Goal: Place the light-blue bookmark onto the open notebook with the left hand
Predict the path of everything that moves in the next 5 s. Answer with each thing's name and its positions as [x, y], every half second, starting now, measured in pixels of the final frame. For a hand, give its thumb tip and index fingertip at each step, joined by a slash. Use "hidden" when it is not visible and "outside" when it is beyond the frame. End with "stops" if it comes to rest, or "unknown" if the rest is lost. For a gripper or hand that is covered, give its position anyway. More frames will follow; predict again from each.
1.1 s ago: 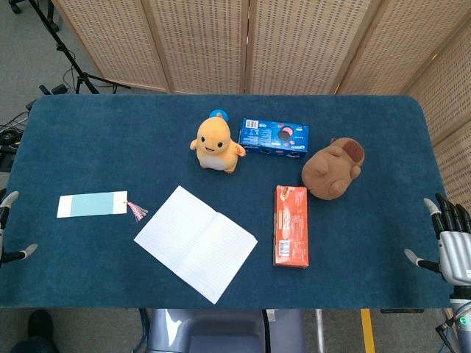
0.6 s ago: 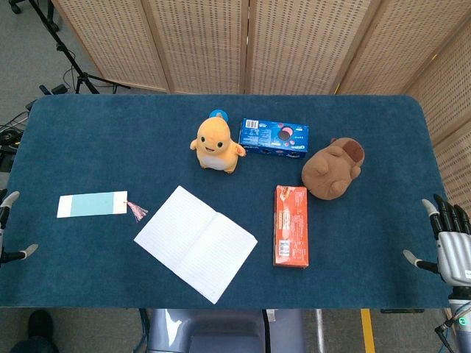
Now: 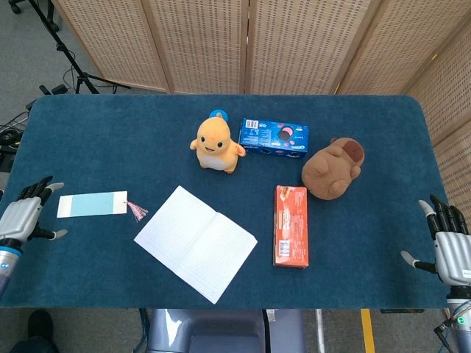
light-blue bookmark with pink tassel: [93, 204] [93, 204] [93, 204] [94, 205] [93, 203] [94, 197] [112, 192] [132, 213] [127, 235] [157, 232] [180, 230]
left robot hand: [67, 232]/[63, 185] [78, 218]/[79, 183] [89, 217]/[89, 186] [93, 219]/[93, 191] [93, 216]/[93, 191] [93, 210]/[95, 184] [106, 204]/[115, 175] [123, 217]/[140, 196] [122, 234]/[142, 231] [147, 235]/[171, 237] [170, 232]/[193, 238]
right robot hand: [402, 252]/[419, 201] [404, 251]/[422, 200] [406, 250]/[426, 199] [408, 249]/[428, 198] [408, 249]/[429, 197] [408, 249]/[428, 198] [409, 249]/[429, 198] [409, 248]/[431, 197] [410, 247]/[431, 196] [418, 239]/[443, 191] [423, 237]/[451, 190]

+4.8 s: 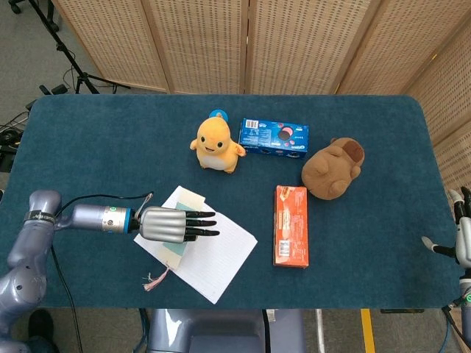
light-blue bookmark with pink tassel: [180, 230] [181, 231] [188, 233] [190, 233] [190, 233] [190, 233] [188, 233] [182, 232] [184, 233] [188, 234] [188, 234]
left robot hand: [169, 232]/[193, 238] [171, 232]/[194, 238] [176, 230]/[215, 235] [166, 218]/[206, 209] [158, 238]/[192, 225] [160, 245]/[189, 235] [163, 250]/[192, 241] [156, 251]/[185, 241] [157, 253]/[186, 243] [161, 254]/[190, 244] [162, 253]/[192, 243]
right robot hand: [422, 237]/[450, 190] [425, 237]/[453, 190] [424, 238]/[451, 191] [420, 239]/[445, 191] [414, 240]/[437, 192] [416, 240]/[440, 192] [419, 239]/[444, 191] stops

